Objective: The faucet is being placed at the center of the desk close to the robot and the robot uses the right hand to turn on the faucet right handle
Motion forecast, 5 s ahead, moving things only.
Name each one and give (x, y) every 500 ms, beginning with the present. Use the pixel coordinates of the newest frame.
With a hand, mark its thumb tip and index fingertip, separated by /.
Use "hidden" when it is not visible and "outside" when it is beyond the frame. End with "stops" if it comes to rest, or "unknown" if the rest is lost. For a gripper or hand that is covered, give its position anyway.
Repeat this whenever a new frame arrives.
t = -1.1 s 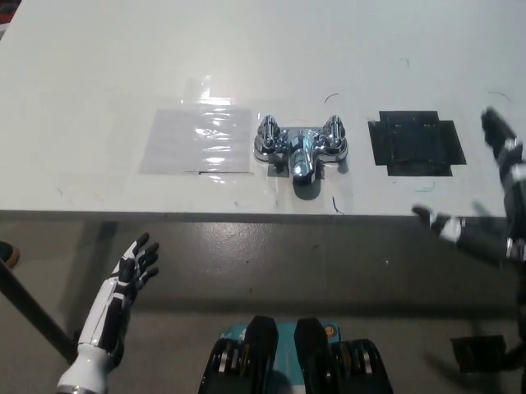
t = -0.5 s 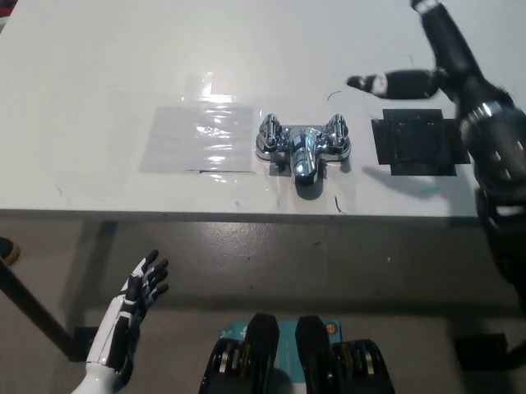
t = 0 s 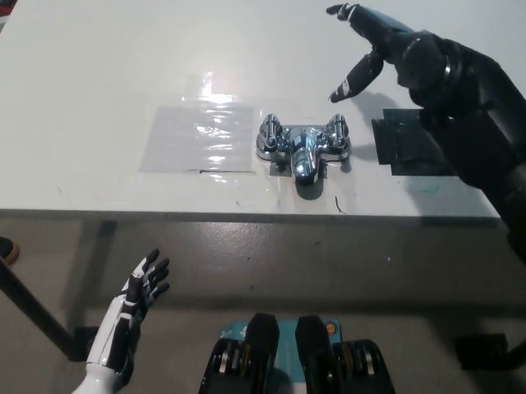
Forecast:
chrome faucet lever handle: (337, 130) (337, 130) (337, 130) (337, 130) (337, 130) (338, 130) (341, 130) (349, 127) (355, 123) (357, 119) (356, 118)
left robot hand: (136, 277)/(157, 251) (136, 275)/(157, 249) (137, 273)/(158, 246) (137, 270)/(158, 244) (138, 268)/(159, 242) (138, 267)/(159, 240) (138, 267)/(159, 240) (138, 266)/(159, 239) (138, 263)/(159, 237) (139, 260)/(159, 233) (141, 259)/(160, 231)
right robot hand: (331, 100)/(327, 11) (334, 115)/(321, 35) (328, 121)/(316, 46) (327, 132)/(317, 62) (326, 141)/(323, 77) (324, 146)/(324, 86) (330, 139)/(341, 90) (343, 135)/(355, 86) (354, 132)/(368, 82) (365, 128)/(383, 81) (388, 117)/(399, 72)

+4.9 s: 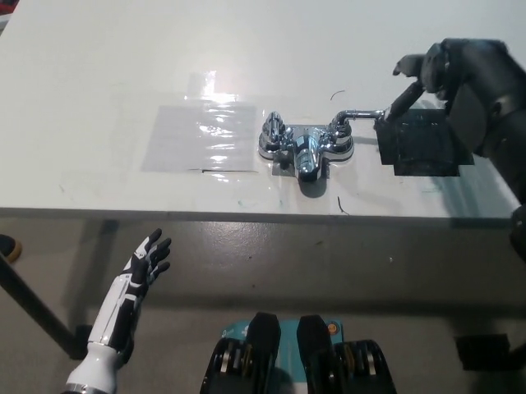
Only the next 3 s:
left robot hand: (141, 259)/(159, 231) (142, 259)/(160, 231) (143, 261)/(160, 234) (144, 252)/(162, 227) (145, 228)/(164, 202) (145, 237)/(164, 209) (146, 273)/(165, 246)
right robot hand: (381, 121)/(394, 74) (414, 105)/(420, 64) (438, 142)/(436, 82) (406, 252)/(425, 176) (378, 308)/(401, 210) (398, 309)/(442, 229) (403, 332)/(455, 258)

